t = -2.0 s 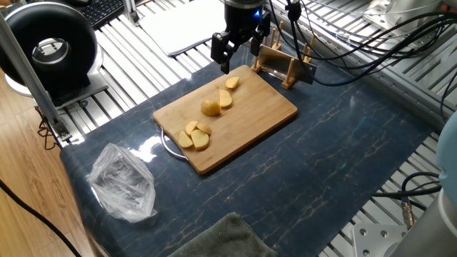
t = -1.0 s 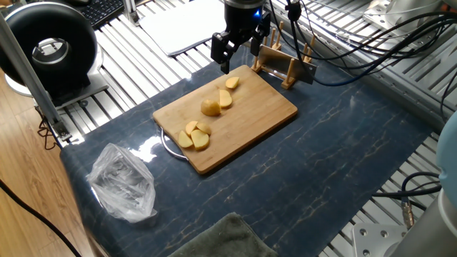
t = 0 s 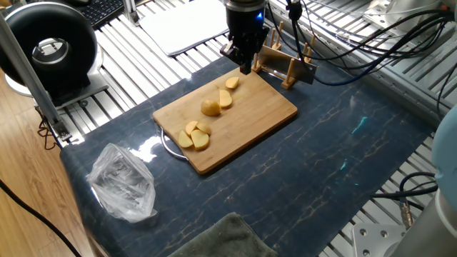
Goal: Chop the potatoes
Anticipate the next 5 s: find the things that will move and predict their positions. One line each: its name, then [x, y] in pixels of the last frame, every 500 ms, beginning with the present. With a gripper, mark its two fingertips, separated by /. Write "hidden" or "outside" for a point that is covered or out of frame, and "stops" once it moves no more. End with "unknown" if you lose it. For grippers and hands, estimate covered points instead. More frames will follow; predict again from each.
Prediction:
gripper: [246, 73]/[246, 72] [251, 67]/[251, 66] [260, 47]/[260, 46] [257, 37]/[257, 37] [250, 32]/[250, 31] [246, 30]/[247, 30] [245, 31]/[245, 31] [243, 31]/[243, 31] [241, 28]/[241, 28] [236, 28]/[236, 28] [246, 23]/[246, 23]

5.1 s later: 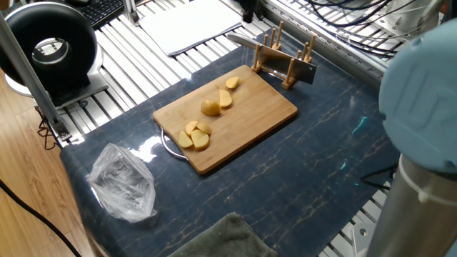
gripper: [247, 23]/[247, 23] [267, 27]/[267, 27] [274, 25]/[275, 24] [272, 21]/[272, 21] [276, 16]/[277, 16] [280, 25]/[280, 25] [272, 32]/[272, 32] [271, 39]/[277, 34] [276, 45]/[281, 38] [276, 50]/[281, 44] [276, 55]/[280, 48]

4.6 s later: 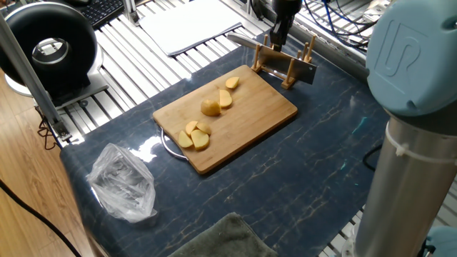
steel cleaver: [277, 61] [277, 61] [277, 60] [278, 59] [278, 59] [275, 46] [270, 34] [262, 31] [258, 32] [255, 33] [249, 32]
gripper: [276, 51]/[280, 44] [275, 56]/[280, 49] [276, 60]/[280, 53] [278, 60]/[280, 57] [279, 59]/[279, 59] [278, 50]/[279, 49] [271, 33]/[271, 32] [263, 28]/[263, 28] [256, 31]/[256, 31] [253, 29]/[253, 29] [247, 30]/[248, 30]

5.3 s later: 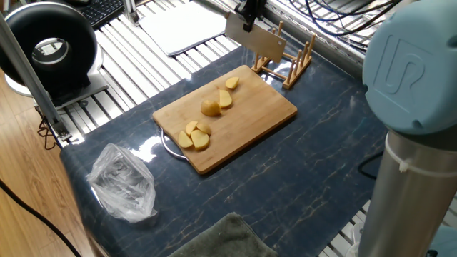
steel cleaver: [246, 31] [244, 37] [243, 44] [239, 42] [234, 41] [229, 40] [210, 44] [197, 53] [189, 65] [193, 73] [199, 82]
gripper: [246, 31]/[246, 31] [250, 35]/[250, 35] [244, 44]/[244, 43] [240, 43]/[240, 42] [233, 41]/[233, 41] [232, 40]/[232, 40] [210, 43]/[210, 43] [191, 55]/[192, 55] [188, 67]/[188, 67] [195, 72]/[195, 72] [201, 81]/[201, 81]

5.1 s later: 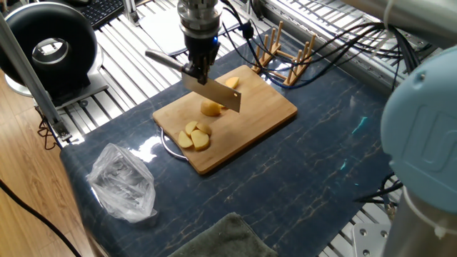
steel cleaver: [201, 84] [202, 86] [204, 89] [206, 91] [206, 90] [206, 90] [205, 90] [204, 91] [205, 92] stops
gripper: [202, 82]/[202, 82] [205, 88]/[206, 88] [207, 90]/[207, 90] [207, 90]/[208, 90] [208, 89]/[208, 89] [207, 89]/[208, 88] [207, 89]/[207, 89] [206, 90]/[206, 90] stops

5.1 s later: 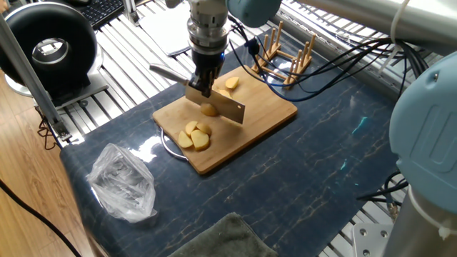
steel cleaver: [204, 96] [204, 98] [206, 92] [206, 85] [205, 78] [194, 72] [183, 68] [179, 67] [181, 65] [185, 63] [186, 63]
gripper: [206, 94]/[206, 93] [206, 95]/[206, 94] [209, 89]/[209, 89] [210, 83]/[210, 82] [206, 75]/[206, 75] [197, 69]/[197, 69] [185, 66]/[185, 66] [181, 64]/[181, 64] [184, 62]/[184, 62] [187, 61]/[187, 61] [189, 61]/[189, 61]

